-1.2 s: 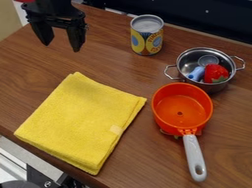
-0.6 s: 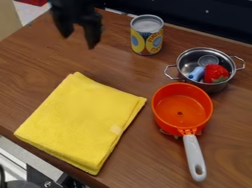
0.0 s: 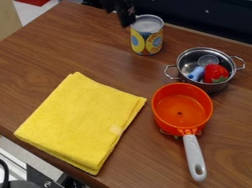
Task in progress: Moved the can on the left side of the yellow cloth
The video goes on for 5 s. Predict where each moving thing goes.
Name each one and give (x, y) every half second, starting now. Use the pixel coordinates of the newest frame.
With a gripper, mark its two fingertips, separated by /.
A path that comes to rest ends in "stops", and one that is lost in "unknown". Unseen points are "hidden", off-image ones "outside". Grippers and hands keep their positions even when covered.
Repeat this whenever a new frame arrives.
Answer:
pineapple slices can: (147, 35) (147, 35) (147, 35) (147, 35) (146, 35) (131, 38) (105, 39) (84, 44) (65, 53) (48, 60) (38, 66)
black robot gripper: (127, 27)/(109, 13) (158, 19)/(147, 1) (170, 23)/(160, 3) (172, 27)/(163, 6) (167, 32)/(158, 9) (151, 40)/(145, 16) (124, 42)/(120, 18) (102, 48)/(101, 23) (84, 57)/(85, 30) (68, 63)/(69, 37) (57, 65)/(58, 39)

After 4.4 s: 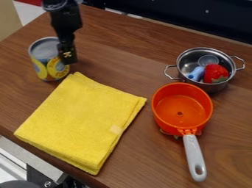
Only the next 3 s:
pineapple slices can: (50, 59) (40, 65) (30, 71) stops
black robot gripper: (70, 63)/(72, 36) (59, 65)/(60, 38) (48, 66)/(49, 41) (76, 57)/(69, 32) (100, 57)/(91, 34) (115, 58)/(108, 37) (124, 55)/(120, 35)

